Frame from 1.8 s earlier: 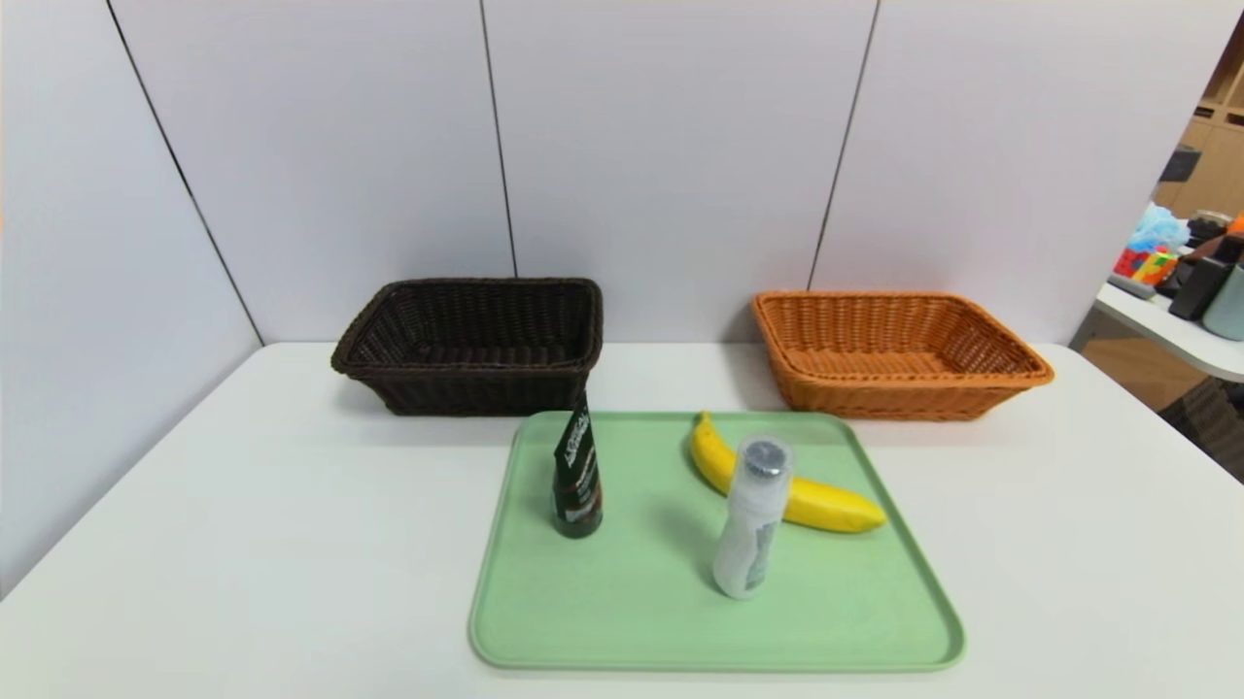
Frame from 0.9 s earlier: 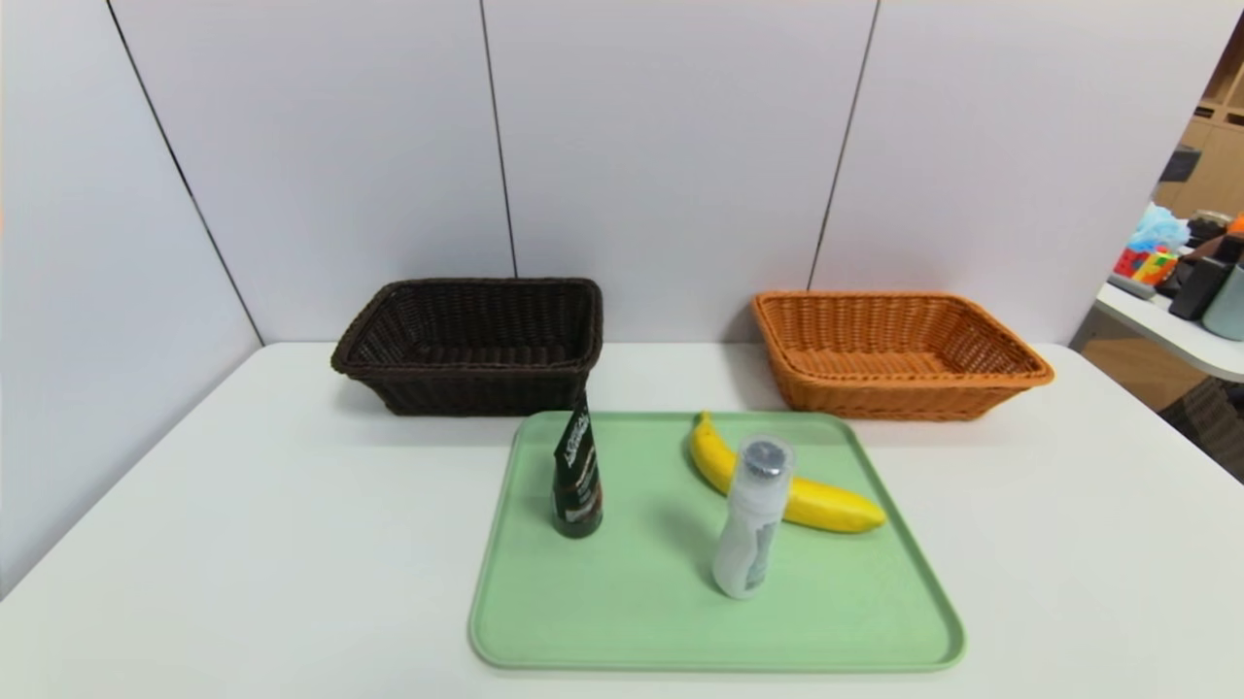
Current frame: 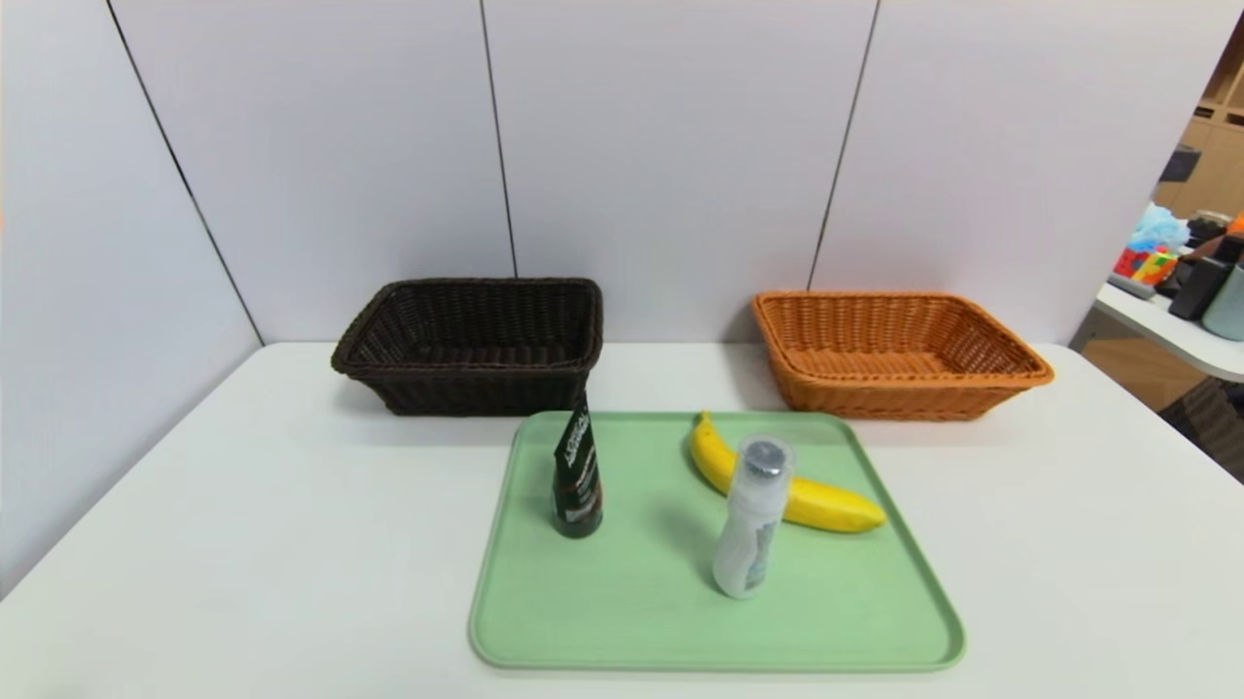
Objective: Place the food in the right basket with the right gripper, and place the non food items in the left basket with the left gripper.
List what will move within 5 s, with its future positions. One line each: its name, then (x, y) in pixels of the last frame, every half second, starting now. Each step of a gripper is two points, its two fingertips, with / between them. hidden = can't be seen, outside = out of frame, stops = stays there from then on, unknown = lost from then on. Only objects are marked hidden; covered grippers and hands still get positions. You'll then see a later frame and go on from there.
left gripper: outside (114, 540)/(221, 607) (245, 477)/(327, 545) (374, 479)/(440, 567) (502, 505)/(556, 620) (540, 502)/(598, 603) (543, 484)/(606, 572) (540, 458)/(610, 532) (550, 447)/(627, 511) (559, 447)/(638, 505) (564, 447)/(641, 501)
right gripper: outside outside (1207, 546)/(1127, 600) (1176, 553)/(1104, 614) (1133, 562)/(1073, 632) (1111, 552)/(1051, 618) (1100, 549)/(1040, 612) (1098, 552)/(1038, 614) (1097, 553)/(1037, 618) (1095, 556)/(1035, 623) (1094, 560)/(1034, 628)

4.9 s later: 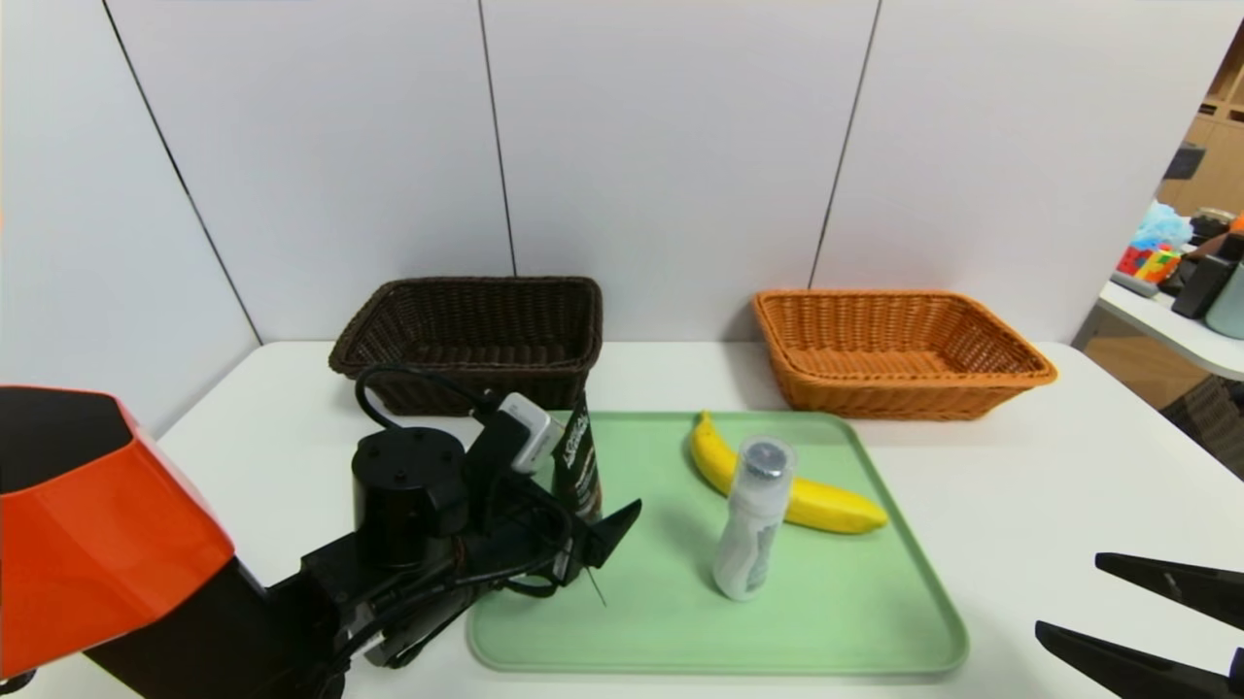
black L'Oreal tube: (577, 476) (577, 476) (577, 476) (576, 471) (574, 467) (531, 422) (507, 373) (490, 326) (473, 278) (475, 282) (480, 293)
left gripper: (564, 447)/(641, 503) (564, 447)/(638, 496) (564, 447)/(635, 490) (568, 452)/(621, 476) (568, 451)/(611, 468) (520, 405)/(563, 416) (497, 360)/(538, 367) (481, 317)/(520, 322) (465, 274)/(502, 276) (466, 274)/(502, 277) (470, 282)/(505, 285)
right gripper: (1094, 559)/(1034, 627) (1094, 561)/(1034, 630) (1094, 562)/(1034, 632) (1093, 567)/(1033, 637) (1092, 571)/(1034, 642) (1092, 569)/(1034, 643) (1092, 574)/(1033, 648) (1092, 581)/(1032, 655) (1092, 587)/(1030, 661) (1094, 593)/(1033, 668) (1096, 598)/(1036, 674)

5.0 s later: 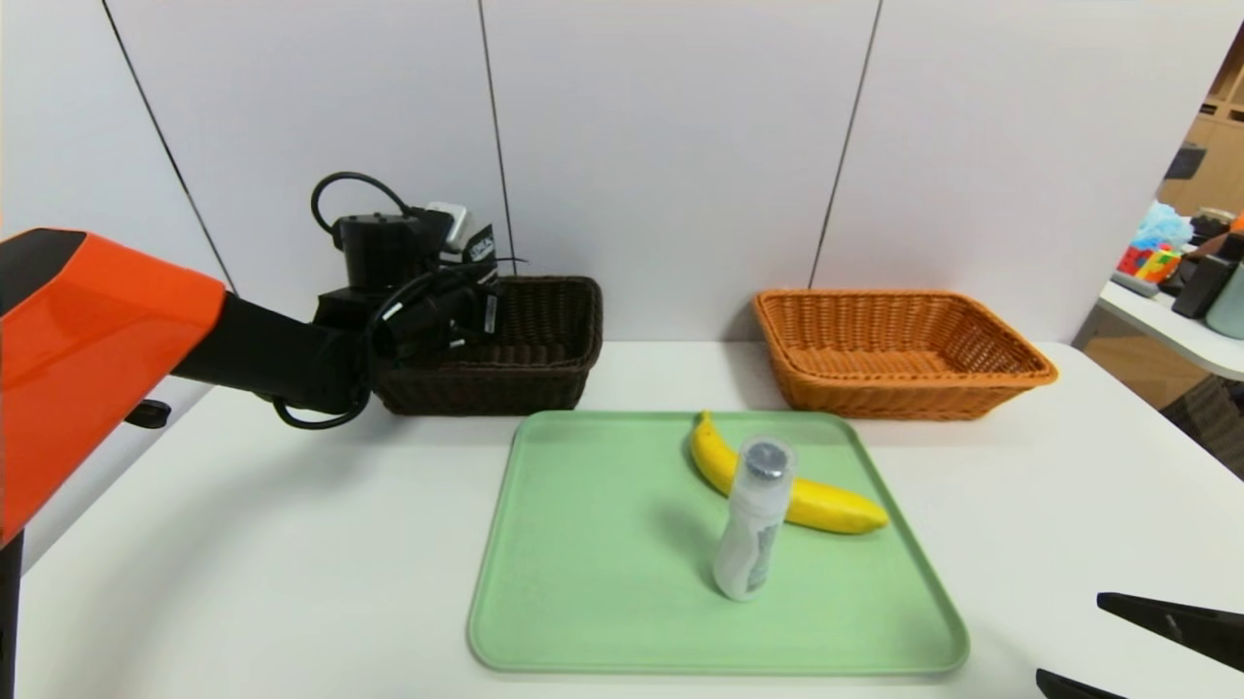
black L'Oreal tube: (480, 293) (480, 306) (480, 319) (482, 325) stops
left gripper: (470, 282)/(505, 285) (469, 290)/(504, 294) (467, 298)/(504, 302) (459, 299)/(512, 304) (449, 295)/(511, 303) (437, 288)/(506, 299) (422, 276)/(499, 290) (418, 267)/(503, 288) (484, 330)/(570, 376) (550, 393)/(636, 464) (628, 438)/(703, 527)

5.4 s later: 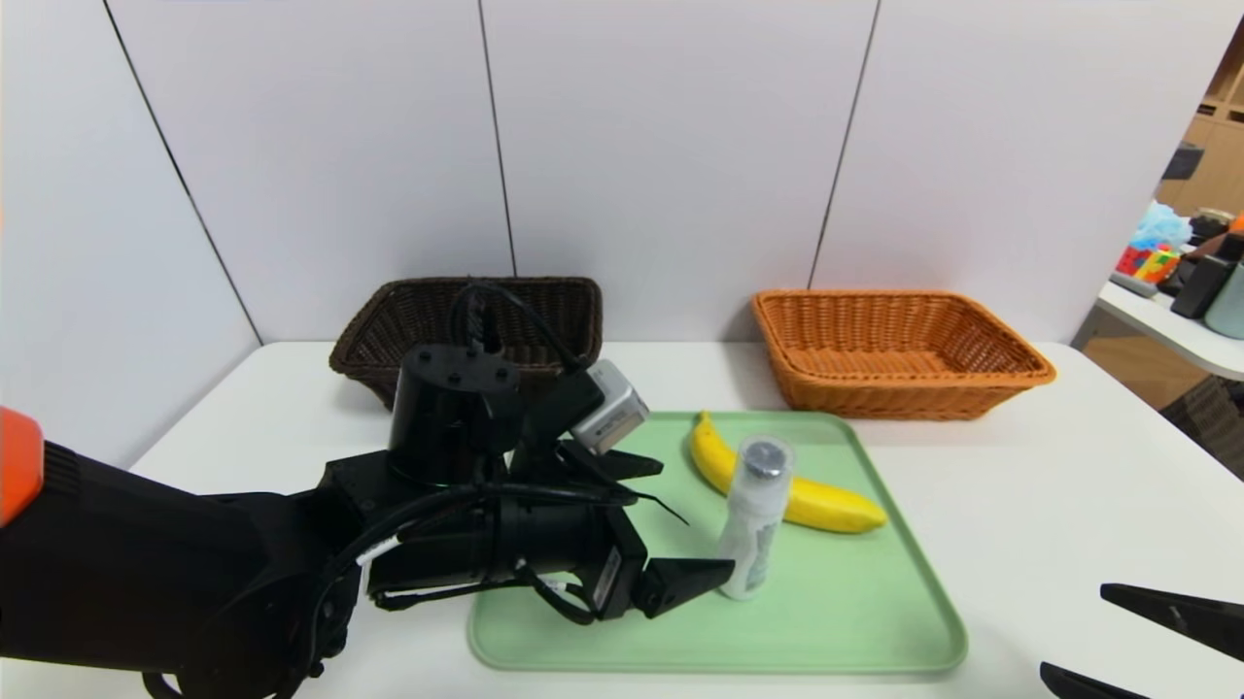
white bottle with clear cap: (752, 518) (752, 518) (752, 518) (752, 518) (757, 514) (728, 468) (688, 408) (578, 316) (457, 219) (430, 239) (416, 278)
left gripper: (663, 466)/(735, 567) (686, 468)/(757, 571) (726, 473)/(797, 578) (762, 477)/(835, 582) (777, 494)/(835, 566) (751, 455)/(799, 505) (709, 396)/(753, 429) (594, 305)/(637, 328) (468, 209)/(510, 222) (435, 232)/(478, 243) (416, 274)/(461, 284)

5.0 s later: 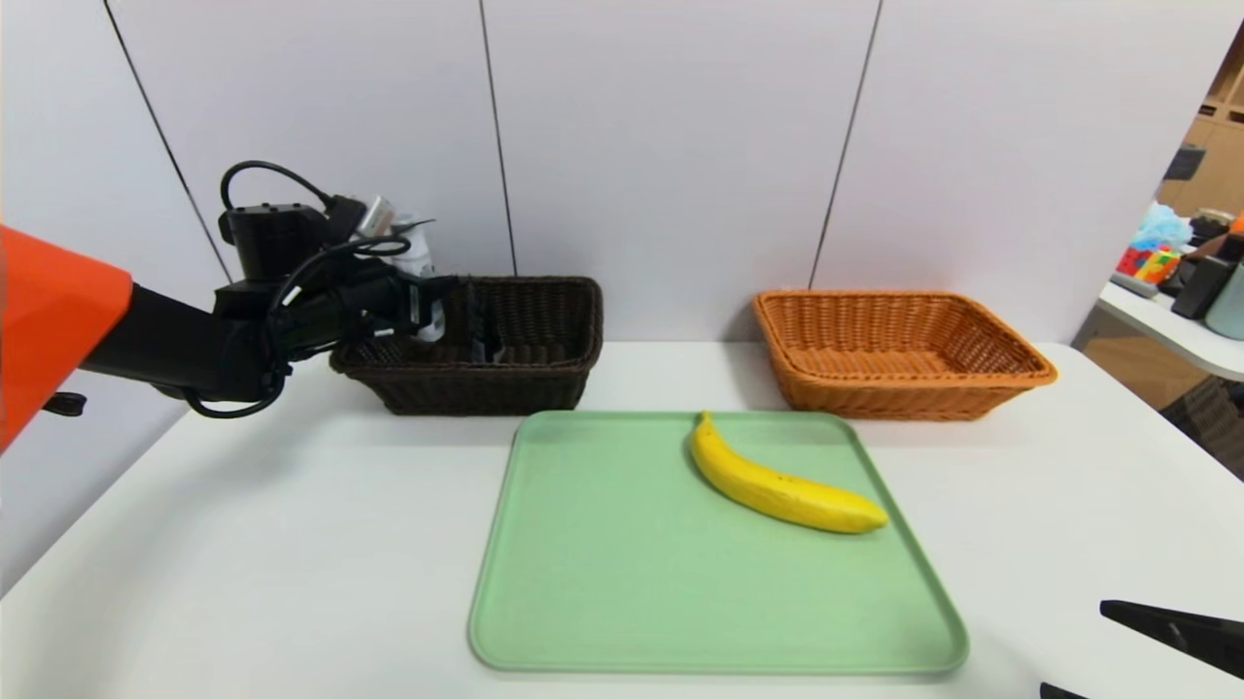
white bottle with clear cap: (416, 278) (420, 298) (425, 310) (424, 311) (425, 330) stops
left gripper: (416, 274)/(461, 284) (420, 292)/(465, 302) (425, 300)/(469, 310) (420, 295)/(473, 306) (401, 280)/(481, 296) (377, 241)/(457, 255) (375, 230)/(451, 251) (434, 300)/(496, 345) (492, 369)/(541, 440) (532, 419)/(573, 506) (537, 427)/(575, 513)
right gripper: (1100, 606)/(1040, 687) (1100, 606)/(1040, 687) (1100, 606)/(1040, 687) (1100, 604)/(1040, 683) (1100, 604)/(1040, 684) (1103, 604)/(1042, 685) (1091, 593)/(1031, 673) (1040, 551)/(985, 628) (990, 509)/(939, 582) (922, 459)/(870, 522) (830, 404)/(771, 448)

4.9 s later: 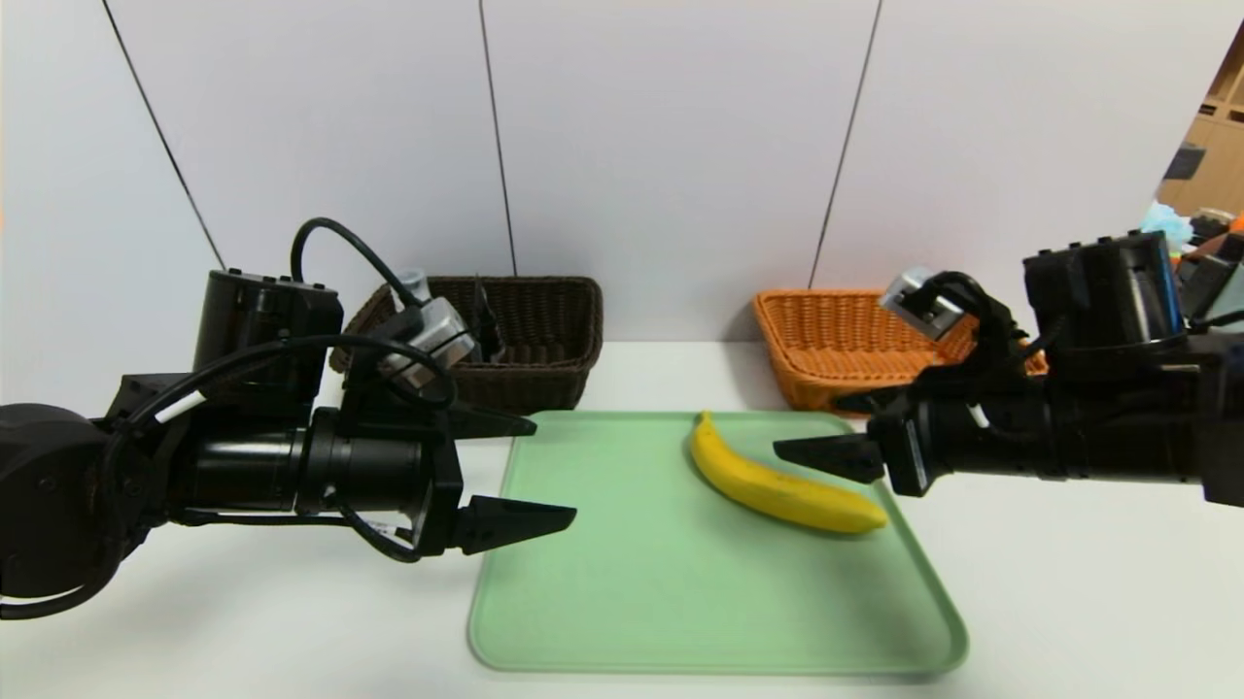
yellow banana: (777, 489) (777, 489) (777, 489) (777, 489) (777, 489) (777, 487) (776, 481) (778, 470) (809, 388) (857, 358) (906, 327)
right gripper: (832, 402)/(774, 447) (815, 417)/(756, 458) (799, 445)/(746, 491) (794, 464)/(746, 512) (783, 470)/(737, 519) (775, 468)/(733, 514) (770, 461)/(737, 496) (768, 449)/(742, 474) (795, 367)/(770, 388) (846, 339)/(824, 364) (896, 312)/(878, 340)

